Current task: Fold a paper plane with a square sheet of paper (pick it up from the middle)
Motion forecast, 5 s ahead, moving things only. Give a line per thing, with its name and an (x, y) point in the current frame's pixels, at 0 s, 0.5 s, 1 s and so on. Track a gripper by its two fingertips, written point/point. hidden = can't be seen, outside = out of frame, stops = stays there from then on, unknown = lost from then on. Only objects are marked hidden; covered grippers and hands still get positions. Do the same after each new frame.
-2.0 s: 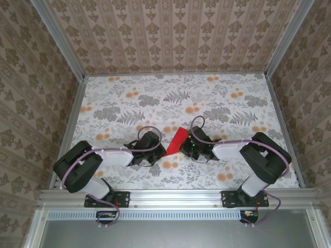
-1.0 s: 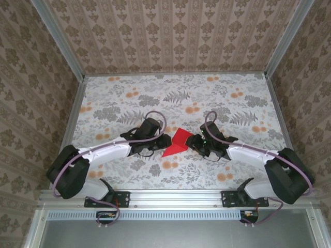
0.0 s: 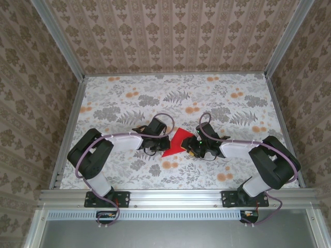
robot's left gripper: (167, 147)/(168, 146) (166, 146)/(167, 146) (165, 145)/(170, 144) (164, 147)/(172, 146) (164, 148)/(171, 146) (164, 148)/(171, 146) (162, 146)/(170, 144) (160, 139)/(171, 140) (163, 133)/(174, 141) (159, 134)/(170, 141) (160, 137)/(169, 144)
robot's right gripper: (182, 146)/(187, 151) (182, 146)/(187, 150) (184, 144)/(190, 149) (184, 146)/(189, 151) (181, 145)/(186, 150) (180, 143)/(184, 148) (178, 144)/(180, 146) (183, 145)/(184, 145) (183, 139)/(183, 139) (177, 136)/(177, 136) (173, 139)/(173, 139)

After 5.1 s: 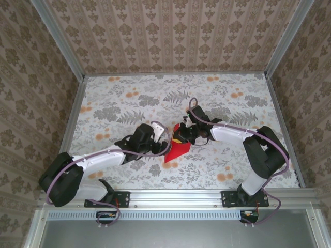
red folded paper: (179, 142) (179, 141) (179, 140) (178, 135) (179, 132) (184, 139) (187, 142) (187, 141) (187, 140) (188, 143) (188, 143)
robot's left gripper: (160, 138)/(169, 144) (165, 143)/(172, 149) (170, 146)/(171, 146) (168, 138)/(168, 138) (166, 137)/(166, 137) (174, 142)/(174, 142) (177, 145)/(177, 145) (177, 145)/(178, 145) (176, 144)/(180, 148) (180, 145)/(180, 145) (181, 146)/(181, 146)
robot's right gripper: (173, 139)/(173, 139) (175, 139)/(175, 139) (176, 136)/(181, 141) (188, 128)/(197, 136) (195, 128)/(204, 136) (192, 130)/(199, 137) (185, 136)/(191, 142) (185, 138)/(186, 139) (187, 138)/(188, 139) (187, 134)/(191, 140) (193, 137)/(199, 144)

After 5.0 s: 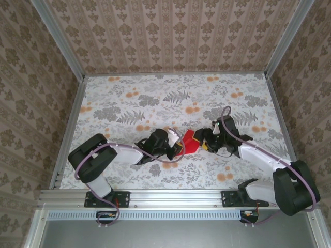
robot's left gripper: (181, 146)/(181, 146) (181, 145)/(181, 145) (180, 143)/(180, 143) (180, 144)/(180, 144) (178, 143)/(179, 143) (172, 139)/(175, 139) (177, 145)/(178, 145) (176, 146)/(178, 145) (175, 146)/(177, 146) (173, 143)/(177, 142) (178, 144)/(180, 143)
robot's right gripper: (193, 137)/(199, 144) (190, 142)/(196, 146) (185, 140)/(191, 144) stops

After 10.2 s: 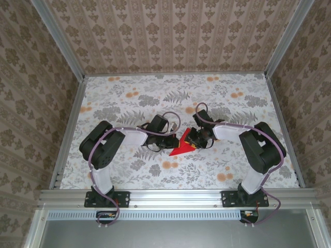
robot's right gripper: (187, 144)/(191, 147) (191, 142)/(195, 145) (188, 141)/(188, 141) (184, 142)/(184, 142) (188, 144)/(188, 144) (185, 142)/(185, 142) (197, 140)/(198, 140) (188, 141)/(188, 141) (198, 139)/(198, 139) (202, 134)/(202, 134) (185, 142)/(185, 142)

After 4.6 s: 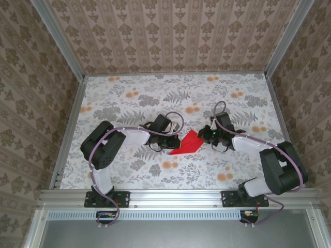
robot's left gripper: (179, 147)/(179, 147) (178, 147)/(178, 147) (174, 144)/(177, 144) (175, 149)/(178, 148) (173, 148)/(175, 147) (172, 149)/(174, 148) (176, 143)/(178, 142) (176, 147)/(177, 146) (172, 148)/(173, 147) (162, 150)/(163, 150) (172, 145)/(172, 145)
robot's right gripper: (198, 136)/(198, 136) (184, 143)/(184, 143) stops

